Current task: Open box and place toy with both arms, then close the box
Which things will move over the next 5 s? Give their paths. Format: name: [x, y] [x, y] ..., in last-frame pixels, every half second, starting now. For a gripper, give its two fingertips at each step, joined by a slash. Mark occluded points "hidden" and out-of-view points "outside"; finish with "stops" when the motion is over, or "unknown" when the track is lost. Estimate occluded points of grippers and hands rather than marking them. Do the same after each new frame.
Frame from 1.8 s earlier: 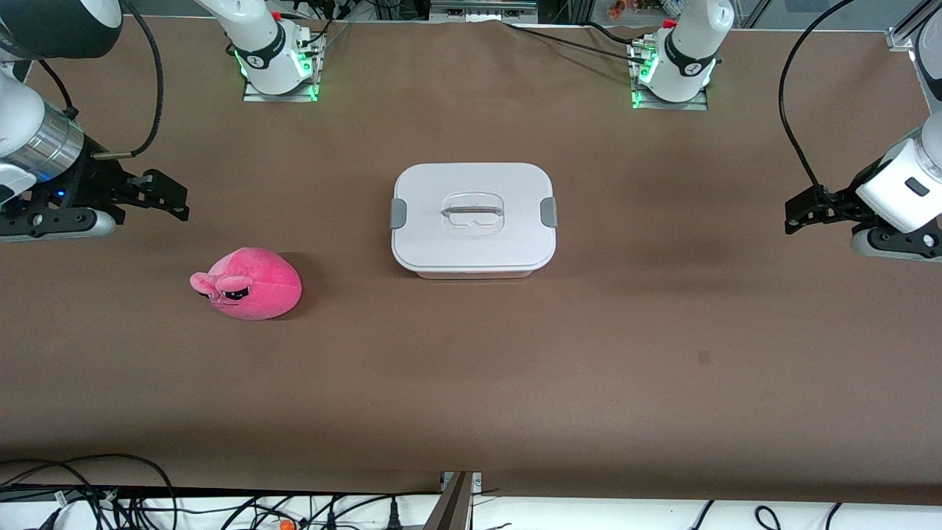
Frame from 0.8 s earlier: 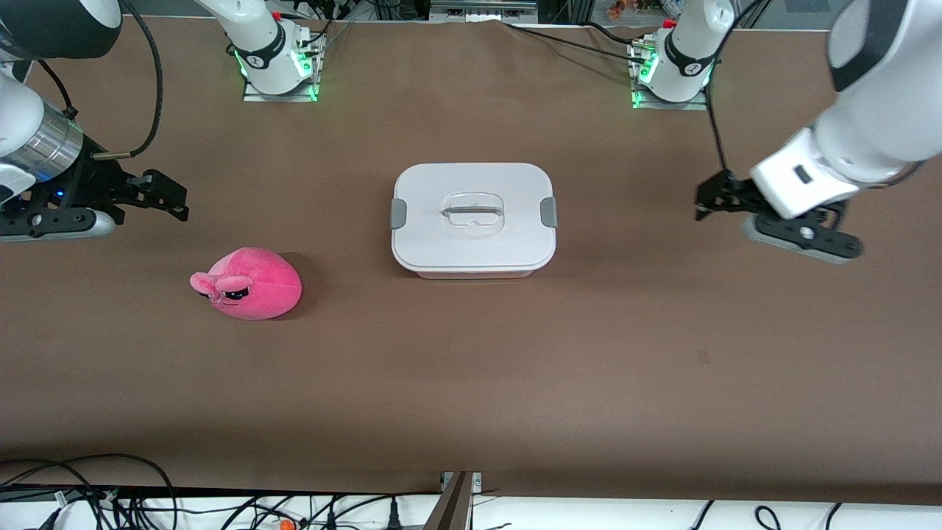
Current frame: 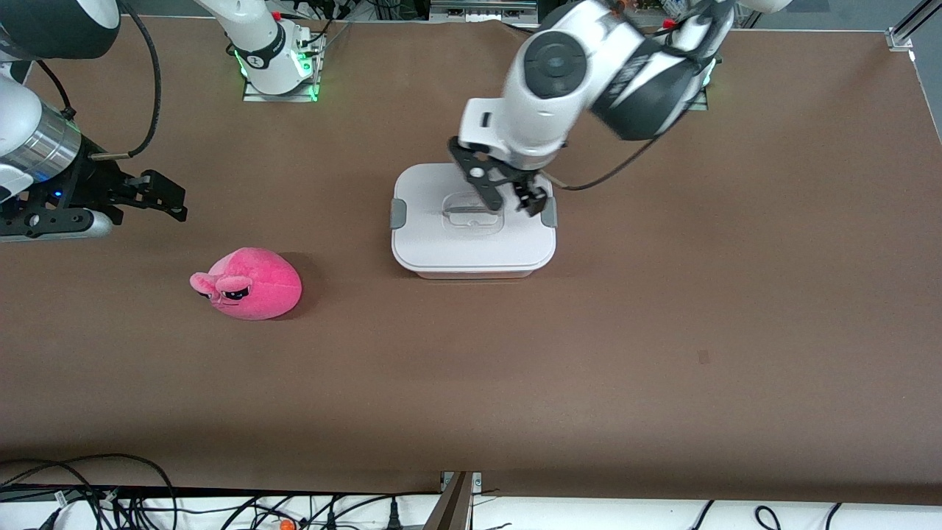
white box lid with grey clips: [473, 216] [473, 216] [473, 216] [473, 216] [503, 222] [567, 238] [631, 254] [717, 271] [799, 271] [816, 271] [818, 271]
robot's left gripper: [494, 166]/[522, 207] [469, 185]/[480, 225] [471, 182]/[478, 220] [472, 189]/[475, 209] [473, 202]/[474, 205] [492, 200]/[492, 203] [597, 225]/[598, 228] [731, 262]/[733, 266] [817, 265]/[819, 269] [838, 264]/[840, 268] [838, 264]/[840, 268]

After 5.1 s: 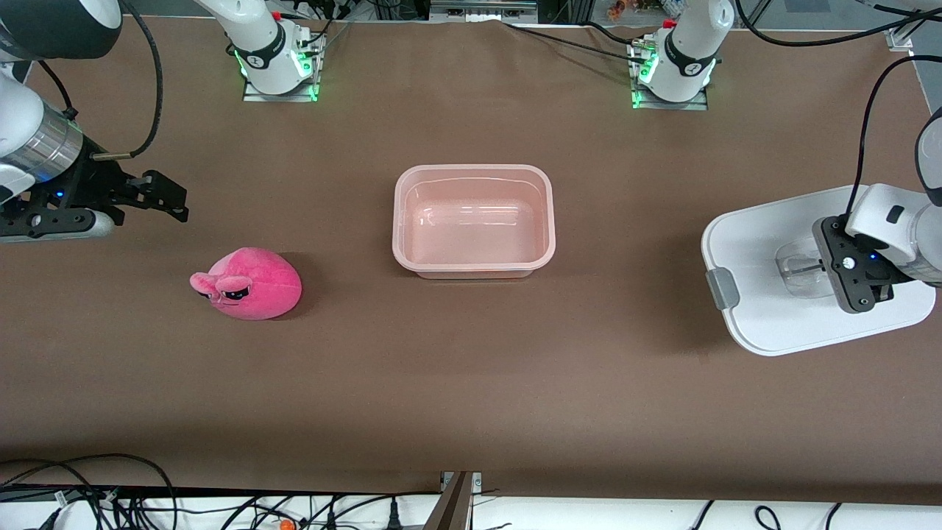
pink plush toy: [250, 284] [250, 284] [250, 284] [250, 284] [249, 283] [246, 279] [242, 275] [281, 252] [367, 219] [425, 208] [437, 215]
robot's right gripper: [125, 220]/[183, 217] [156, 246]/[210, 241] [194, 264]/[242, 259] [206, 265]/[249, 263] [220, 274]/[254, 274] [232, 278]/[236, 278] [220, 273]/[223, 273] [247, 242]/[251, 240] [351, 202]/[353, 198] [433, 181]/[434, 178] [442, 196]/[442, 193]

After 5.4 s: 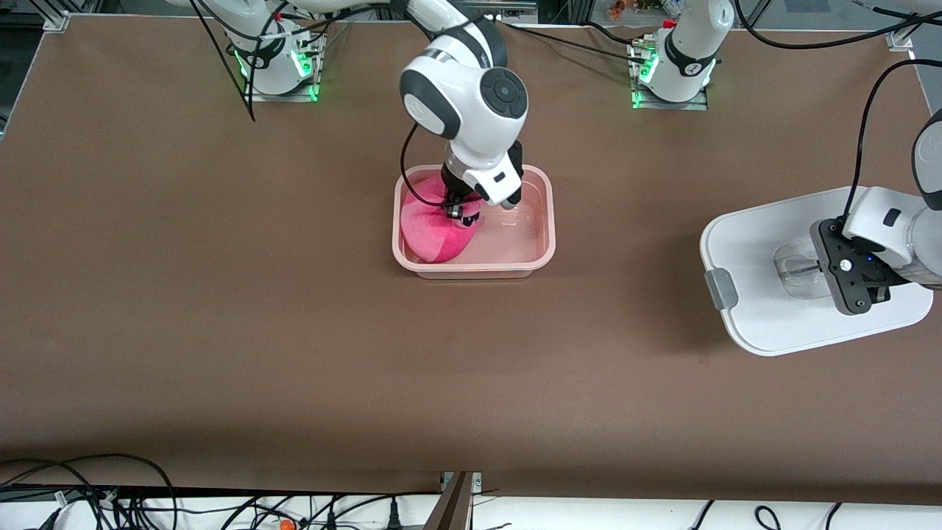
white box lid with grey clips: [818, 271] [818, 271] [812, 271] [750, 269] [604, 252] [510, 228] [475, 218] stops
pink plush toy: [440, 221] [465, 226] [486, 231] [486, 231] [486, 231] hidden hidden hidden hidden hidden hidden
robot's left gripper: [836, 265]/[837, 269] [836, 265]/[837, 269] [835, 265]/[836, 269] [769, 264]/[770, 268] [607, 245]/[608, 249] [489, 214]/[490, 218] [474, 208]/[474, 211] [474, 209]/[474, 212] [474, 209]/[474, 212] [475, 209]/[476, 212] [488, 206]/[490, 221]
robot's right gripper: [446, 206]/[446, 204] [474, 230]/[478, 211] [495, 239]/[511, 205] [334, 245]/[380, 211] [149, 203]/[209, 184] [120, 182]/[179, 174] [113, 187]/[175, 180] [100, 195]/[163, 189] stops

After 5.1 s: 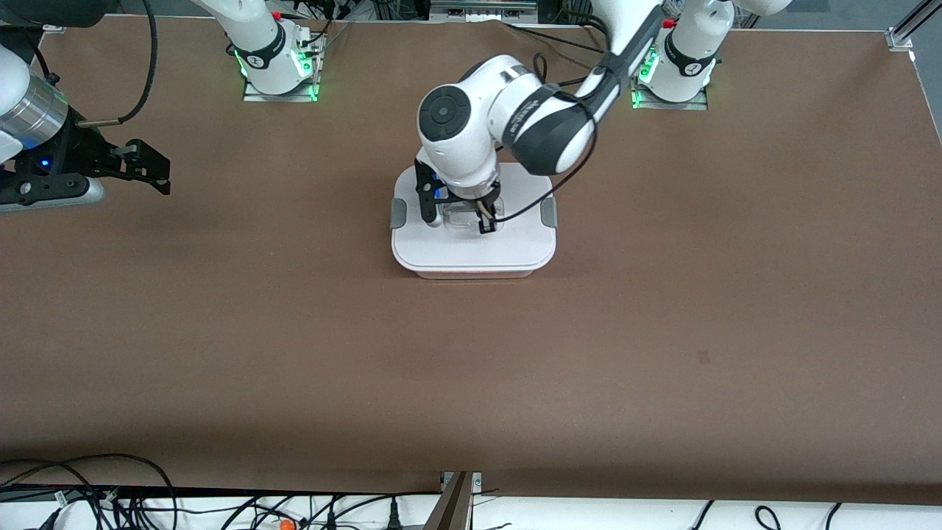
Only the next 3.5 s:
robot's left gripper: [492, 206]/[496, 226] [561, 240]/[584, 285] [701, 285]/[751, 328] [771, 273]/[836, 299] [815, 266]/[880, 292] [818, 259]/[885, 277] [816, 227]/[881, 239] [814, 226]/[877, 234]

